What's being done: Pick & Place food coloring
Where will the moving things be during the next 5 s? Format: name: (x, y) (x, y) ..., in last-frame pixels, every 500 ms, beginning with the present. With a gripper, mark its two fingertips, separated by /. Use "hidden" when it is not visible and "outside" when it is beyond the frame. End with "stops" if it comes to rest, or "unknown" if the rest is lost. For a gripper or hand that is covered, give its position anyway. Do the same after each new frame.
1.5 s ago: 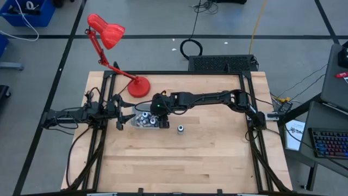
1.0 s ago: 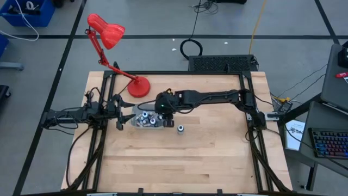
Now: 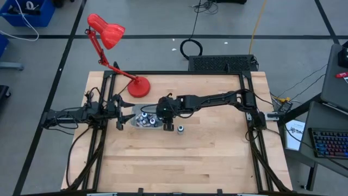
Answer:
robot's right gripper: (160, 119)/(160, 115) (161, 118)/(161, 114) (161, 118)/(161, 114) (163, 118)/(163, 115) (163, 115)/(163, 115) (164, 112)/(164, 112) (166, 114)/(166, 113) (160, 114)/(160, 114) (159, 116)/(159, 112) (167, 118)/(167, 114) (178, 126)/(178, 120)

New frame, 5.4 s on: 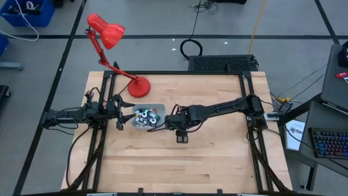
robot's right gripper: (178, 130)/(178, 123) (180, 131)/(181, 125) (174, 129)/(174, 125) (162, 108)/(162, 105) (160, 113)/(159, 110) (165, 113)/(164, 110) (162, 117)/(162, 109) (173, 112)/(174, 104) (193, 111)/(195, 104) (210, 108)/(212, 101) (213, 112)/(215, 106)

